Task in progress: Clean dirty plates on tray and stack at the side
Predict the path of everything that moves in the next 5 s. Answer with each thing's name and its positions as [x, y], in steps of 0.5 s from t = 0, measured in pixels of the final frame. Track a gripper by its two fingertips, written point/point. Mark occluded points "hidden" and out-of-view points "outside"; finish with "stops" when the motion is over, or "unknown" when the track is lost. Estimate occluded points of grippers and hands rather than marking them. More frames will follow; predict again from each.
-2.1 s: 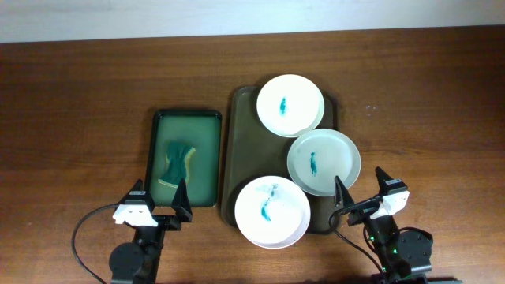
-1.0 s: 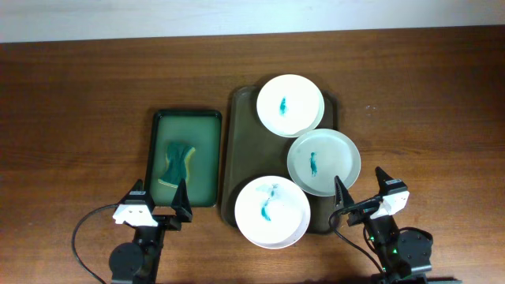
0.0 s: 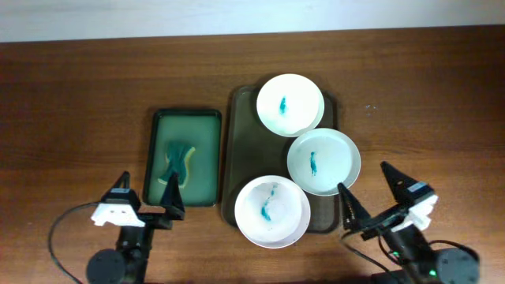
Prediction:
green and yellow sponge: [178, 164] [176, 166] [177, 166] [227, 154] [305, 144] [317, 157] [277, 153] [176, 129] [184, 149] stops
pale grey plate: [324, 162] [324, 162] [324, 162] [322, 161] [319, 159] [317, 159] [312, 164] [306, 184] [286, 180] [275, 177] [310, 158]
pale pink plate: [272, 211] [272, 211] [272, 211] [272, 212] [270, 214] [267, 216] stops
robot's left gripper: [130, 172]/[174, 172] [161, 153]/[190, 151] [165, 160]/[192, 158] [195, 123]/[195, 123] [324, 163]/[324, 163] [322, 154]/[322, 154] [278, 146]/[278, 146] [174, 114]/[174, 114] [171, 145]/[197, 142] [151, 127]/[194, 123] [151, 130]/[193, 125]
robot's right gripper: [340, 182]/[380, 163] [316, 162]/[350, 161] [368, 166]/[392, 177] [368, 155]/[384, 161] [348, 166]/[348, 166] [348, 169]/[349, 169] [345, 172]/[345, 172] [339, 187]/[340, 187] [316, 178]/[317, 178] [309, 173]/[309, 173] [310, 172]/[310, 172]

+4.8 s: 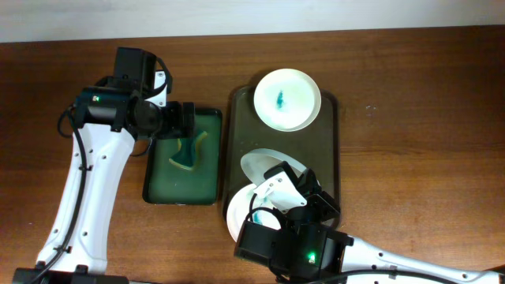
green and yellow sponge: [188, 151] [188, 151] [188, 151] [188, 151] [188, 151] [188, 151] [188, 151] [191, 155] [190, 159] [236, 157] [280, 163]
pale grey plate: [276, 175] [360, 133] [389, 146] [398, 154] stops
pale pink plate: [264, 218] [264, 218] [264, 218] [268, 218] [267, 183] [274, 180] [285, 184] [287, 185] [287, 185] [281, 179] [281, 174]
robot's left gripper: [151, 128]/[194, 124] [150, 130]/[193, 126] [150, 126]/[193, 122] [150, 128]/[193, 124] [150, 129]/[193, 124] [150, 131]/[192, 126] [159, 143]/[199, 137] [183, 176]/[197, 174] [198, 154]/[198, 154] [215, 140]/[215, 140] [286, 160]/[286, 160]
robot's right gripper: [310, 172]/[310, 172] [386, 137]/[386, 137] [410, 153]/[434, 172] [293, 207]/[300, 203] [300, 159]/[315, 150] [295, 202]/[301, 206] [322, 184]/[322, 184] [320, 170]/[332, 168] [313, 179]/[326, 176] [314, 172]/[315, 172] [314, 175]/[314, 175]

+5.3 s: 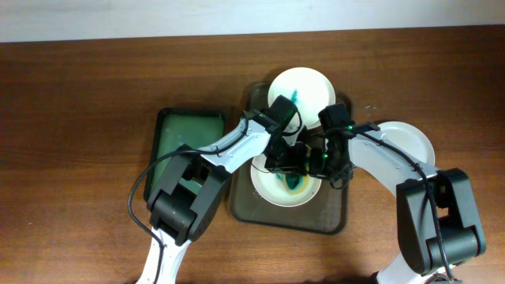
green and yellow sponge: [294, 177] [292, 179] [283, 165] [244, 147] [202, 152] [175, 166] stops
pale pink plate: [286, 173] [285, 169] [281, 164] [282, 166] [292, 162] [302, 151] [314, 151] [376, 150] [402, 152] stops
cream white plate: [301, 98] [301, 98] [301, 98] [301, 98] [301, 98] [301, 98] [301, 98] [301, 98] [301, 98] [294, 139] [288, 177]
robot's left gripper: [306, 175]/[306, 175] [292, 165]/[292, 165] [254, 157]/[254, 157] [292, 156]/[292, 156] [171, 147]/[176, 147] [145, 135]/[189, 128] [145, 135]/[189, 128] [145, 135]/[189, 128] [145, 135]/[189, 128] [145, 135]/[189, 128] [164, 140]/[205, 134]
robot's right gripper: [318, 175]/[318, 175] [314, 174]/[315, 174] [310, 174]/[310, 174] [312, 173]/[312, 173] [337, 151]/[337, 151] [328, 150]/[328, 150] [328, 149]/[328, 149] [418, 154]/[418, 154] [346, 88]/[368, 88] [339, 121]/[339, 121] [322, 165]/[334, 166]

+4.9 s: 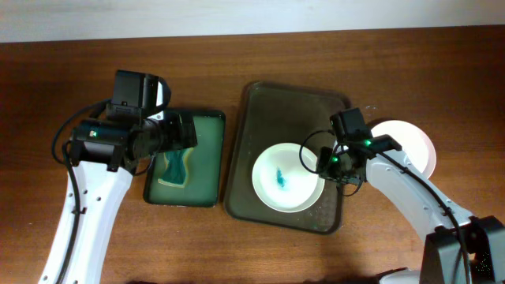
green and yellow sponge: [175, 166] [175, 168] [175, 169] [180, 170] [224, 151] [274, 171] [270, 169] [288, 184] [238, 155] [190, 140] [176, 156]
cream white plate: [288, 177] [288, 177] [288, 177] [288, 177] [287, 177] [284, 171] [283, 169] [285, 170] [279, 170] [286, 164] [303, 148]
robot's left gripper: [148, 136]/[191, 129] [202, 161]/[225, 159] [176, 173]/[176, 173] [176, 171]/[176, 171] [230, 139]/[230, 139] [287, 170]/[287, 170] [297, 163]/[297, 163] [297, 186]/[297, 186] [241, 148]/[241, 148] [179, 142]/[181, 142] [139, 136]/[185, 124]
robot's right gripper: [321, 171]/[328, 173] [324, 169]/[339, 169] [315, 174]/[330, 173] [315, 172]/[329, 172] [314, 173]/[325, 172] [316, 170]/[316, 170] [317, 171]/[317, 171] [318, 171]/[318, 171] [311, 171]/[311, 171] [313, 172]/[313, 172] [337, 147]/[338, 147]

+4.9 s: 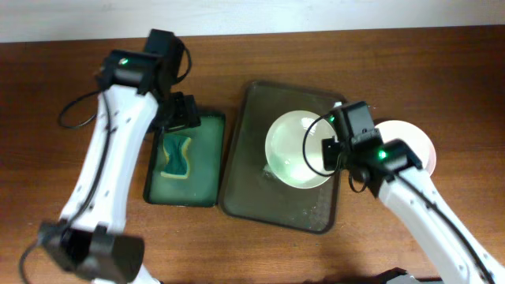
cream white plate: [303, 149] [305, 140] [307, 138] [308, 137] [362, 135] [392, 146] stops
robot's left gripper: [144, 135]/[188, 124] [138, 139]/[184, 127] [138, 139]/[184, 127] [138, 139]/[184, 127] [139, 140]/[184, 128] [139, 140]/[184, 128] [139, 140]/[184, 128] [138, 140]/[184, 128] [138, 135]/[184, 125] [108, 173]/[150, 154] [117, 194]/[152, 178]
robot's right gripper: [338, 146]/[338, 146] [336, 141]/[336, 141] [337, 140]/[337, 140] [337, 140]/[338, 140] [423, 143]/[423, 143] [362, 129]/[397, 137] [342, 162]/[383, 155] [334, 178]/[370, 170] stops

